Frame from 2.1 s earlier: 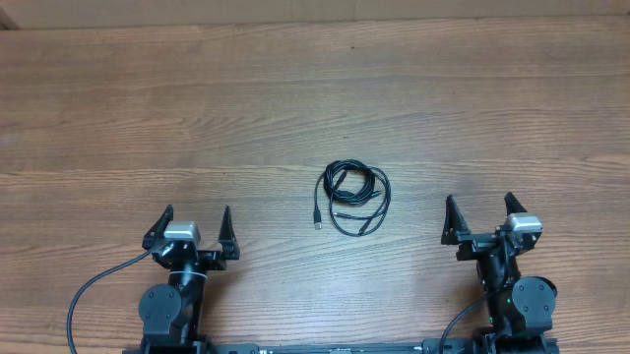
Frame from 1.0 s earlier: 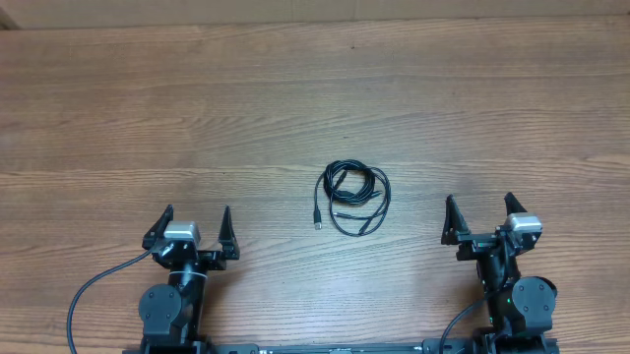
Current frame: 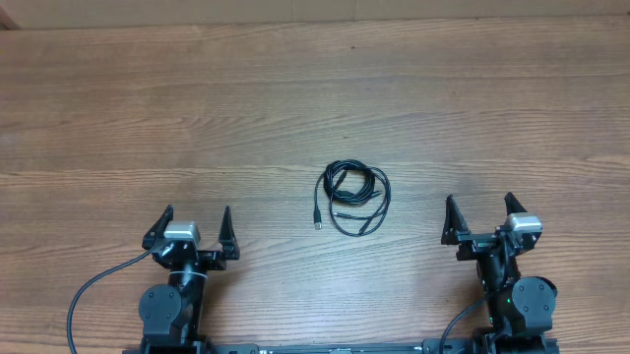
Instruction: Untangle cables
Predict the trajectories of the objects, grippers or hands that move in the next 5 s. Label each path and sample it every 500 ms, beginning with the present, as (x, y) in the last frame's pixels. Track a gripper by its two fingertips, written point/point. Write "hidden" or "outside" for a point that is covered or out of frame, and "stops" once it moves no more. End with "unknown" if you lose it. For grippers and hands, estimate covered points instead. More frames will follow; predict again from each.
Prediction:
robot's left gripper: (174, 207)/(226, 208) (174, 207)/(226, 208) (168, 208)/(221, 207) (172, 208)/(224, 208) (163, 210)/(219, 211) (165, 210)/(219, 210) (163, 210)/(217, 208) (177, 189)/(229, 189) (197, 191)/(245, 193) (200, 199)/(247, 201) (203, 188)/(250, 191)

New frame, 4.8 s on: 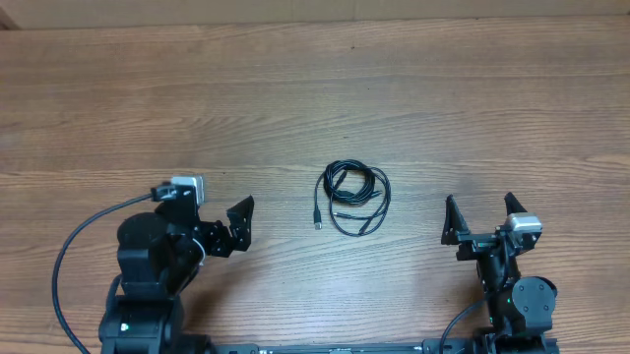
black coiled cable bundle: (352, 193) (352, 193) (352, 193) (352, 193) (352, 193) (352, 193) (352, 193) (352, 194) (338, 184) (331, 176) (335, 174)
robot's left gripper: (203, 196)/(250, 200) (214, 177)/(260, 180) (242, 167)/(288, 174) (258, 177)/(302, 185) (300, 167)/(342, 175) (319, 143)/(348, 149) (310, 155)/(333, 159) (321, 177)/(330, 179) (301, 182)/(302, 182) (298, 162)/(298, 162) (302, 165)/(303, 165)
robot's right gripper: (453, 198)/(505, 195) (453, 198)/(505, 195) (453, 198)/(505, 195) (453, 198)/(505, 195) (453, 198)/(505, 195) (453, 198)/(505, 195) (453, 198)/(505, 195) (453, 198)/(505, 195) (453, 198)/(505, 195) (451, 198)/(503, 195) (425, 213)/(430, 215)

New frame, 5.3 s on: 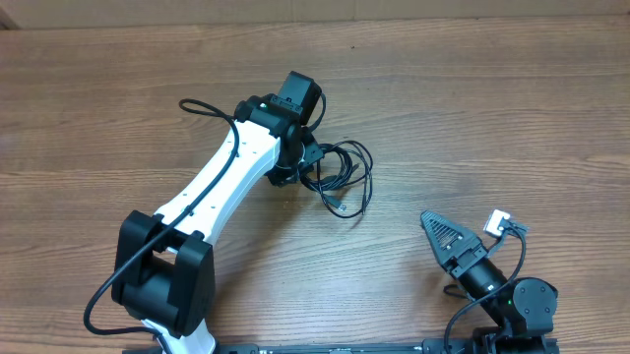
black coiled cable bundle: (337, 174) (345, 177) (364, 176) (380, 180) (361, 181) (309, 181) (305, 189) stops
robot's left gripper: (301, 171)/(302, 170) (308, 172)/(308, 172) (325, 176)/(325, 175) (347, 189)/(347, 188) (308, 169)/(308, 169) (278, 160)/(278, 160) (260, 172)/(291, 166) (275, 203)/(294, 182) (282, 195)/(293, 181) (288, 188)/(288, 188) (280, 191)/(306, 182)
robot's right gripper: (423, 215)/(425, 219) (412, 225)/(408, 234) (392, 229)/(391, 249) (401, 219)/(400, 225) (399, 231)/(399, 231) (389, 228)/(395, 245) (387, 225)/(396, 248) (387, 226)/(397, 247) (386, 228)/(397, 250) (381, 238)/(399, 255) (383, 214)/(413, 228)

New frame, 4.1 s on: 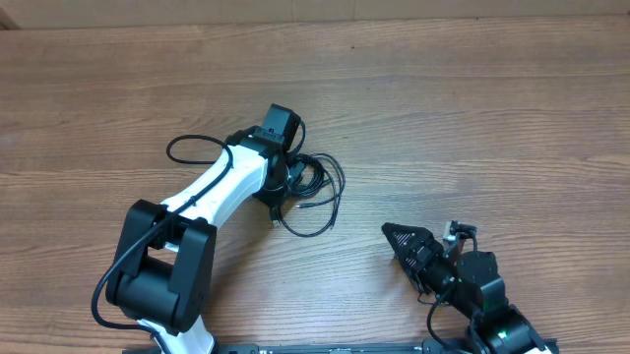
black coiled cable bundle: (306, 188) (307, 187) (308, 187) (308, 187) (308, 187) (308, 186) (313, 177) (323, 172) (337, 183) (344, 184) (346, 178)
robot's left gripper: (284, 193)/(290, 185) (290, 187)/(290, 187) (277, 189)/(306, 179) (265, 178)/(293, 168) (266, 176)/(287, 167) (277, 179)/(277, 179) (280, 171)/(280, 171) (288, 157)/(289, 157) (317, 173)/(317, 173) (317, 167)/(317, 167) (319, 152)/(319, 152)
robot's right gripper: (385, 229)/(397, 252) (382, 232)/(404, 249) (381, 215)/(412, 230) (374, 217)/(406, 234) (371, 218)/(404, 236) (371, 218)/(404, 236) (362, 198)/(397, 209) (345, 182)/(370, 197) (346, 185)/(355, 192) (350, 186)/(351, 187) (352, 180)/(353, 181)

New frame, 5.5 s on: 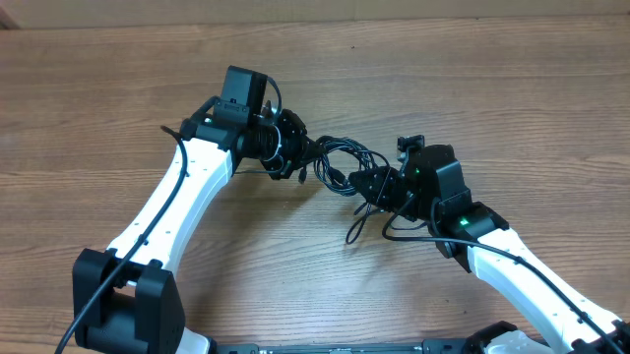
black coiled cable bundle: (348, 177) (358, 174) (352, 180) (342, 188) (342, 189) (342, 190) (349, 188) (356, 181) (352, 163) (335, 157) (335, 168)
robot's left gripper: (322, 150)/(322, 150) (334, 150)/(334, 150) (304, 177)/(307, 175) (278, 171)/(297, 162) (290, 166)/(313, 153) (293, 155)/(317, 135) (306, 188)/(327, 166) (331, 185)/(344, 170) (340, 158)/(340, 158) (303, 135)/(304, 135) (325, 156)/(325, 156)
robot's right gripper: (355, 182)/(356, 182) (367, 173)/(369, 173) (371, 174)/(372, 174) (352, 185)/(353, 184) (350, 187)/(351, 187) (350, 187)/(351, 187) (357, 180)/(358, 180) (360, 177)/(360, 178) (361, 176)/(362, 178) (344, 199)/(366, 210) (344, 187)/(371, 186)

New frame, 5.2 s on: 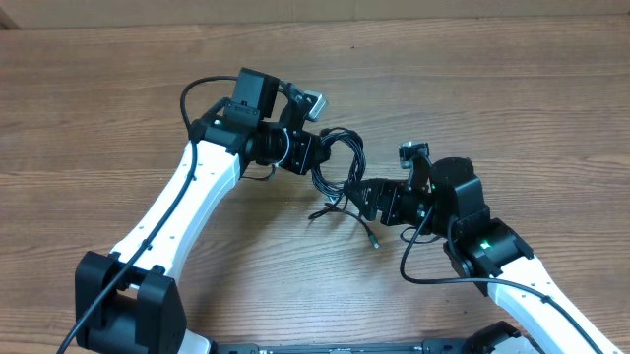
black coiled cable bundle: (341, 172) (350, 157) (353, 141) (352, 144) (339, 137) (339, 147) (341, 153) (334, 157) (362, 173) (362, 173) (369, 181)
robot's left gripper: (327, 155)/(327, 155) (334, 140)/(334, 140) (337, 128)/(337, 128) (337, 131)/(337, 131) (319, 127)/(319, 127) (316, 136)/(316, 135) (320, 142)/(320, 142) (316, 137)/(316, 137) (354, 150)/(354, 150) (346, 157)/(346, 158) (363, 183)/(363, 183)
robot's right gripper: (348, 188)/(371, 187) (341, 190)/(361, 190) (338, 189)/(348, 188) (346, 180)/(346, 180) (339, 204)/(365, 203) (348, 186)/(384, 174) (339, 186)/(352, 179) (334, 199)/(334, 199) (338, 197)/(338, 197) (351, 176)/(351, 176) (365, 172)/(365, 172)

